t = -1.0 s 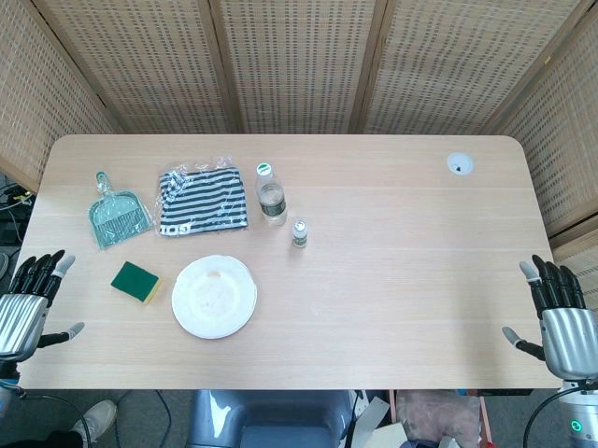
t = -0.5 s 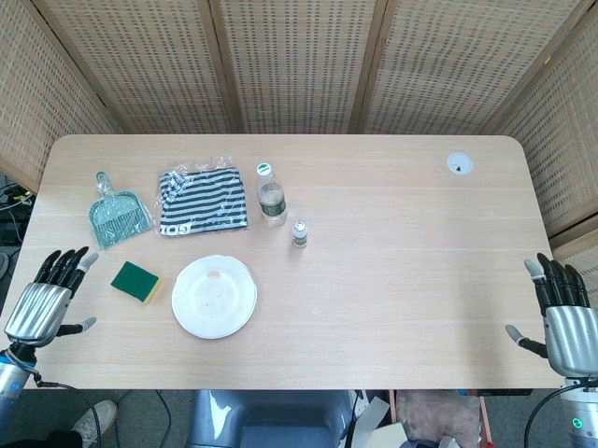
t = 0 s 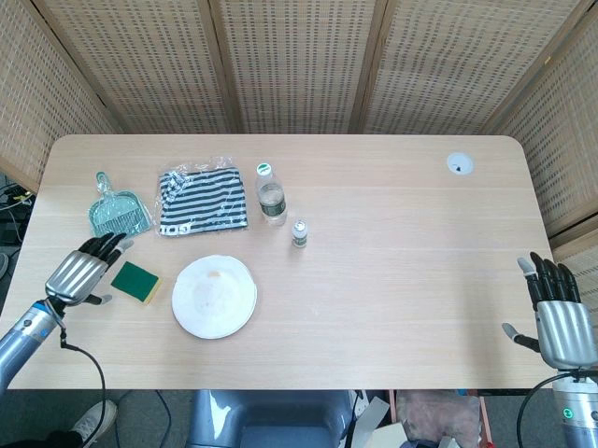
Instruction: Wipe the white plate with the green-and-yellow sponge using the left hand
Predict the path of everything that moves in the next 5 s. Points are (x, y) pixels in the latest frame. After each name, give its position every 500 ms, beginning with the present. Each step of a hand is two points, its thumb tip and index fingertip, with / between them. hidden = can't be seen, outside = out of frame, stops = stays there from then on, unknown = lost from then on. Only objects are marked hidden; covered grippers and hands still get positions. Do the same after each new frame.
green-and-yellow sponge: (136, 282) (136, 282) (136, 282) (137, 284) (164, 277) (201, 279) (212, 283) (216, 283) stops
left robot hand: (110, 298)/(132, 242) (134, 302)/(156, 260) (136, 303)/(154, 266) (136, 302)/(152, 272) (160, 297)/(181, 267) (198, 298)/(217, 268) (211, 300)/(225, 270) (216, 300)/(228, 271) (217, 296)/(229, 268) stops

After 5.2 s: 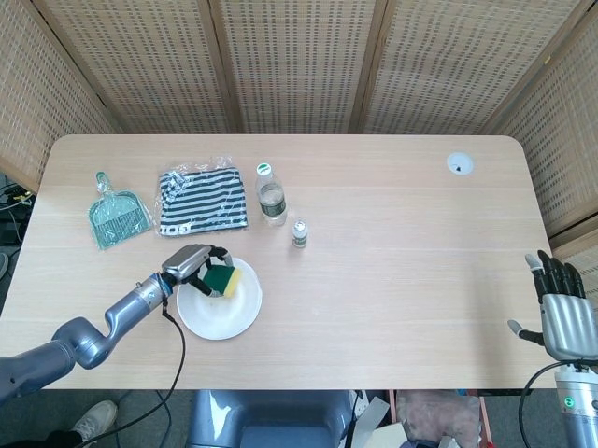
green-and-yellow sponge: (220, 278) (211, 271) (203, 266) (207, 264) hidden (211, 260) (205, 257) (205, 258) (203, 254) (168, 259) (146, 272)
left robot hand: (221, 295)/(232, 266) (212, 288)/(226, 259) (201, 284)/(221, 256) (207, 280)/(230, 256) (209, 278)/(234, 256) (209, 276)/(234, 256) (206, 276)/(233, 262) (206, 276)/(234, 267) (202, 272)/(227, 254) (166, 277)/(186, 248) (143, 290)/(165, 247)

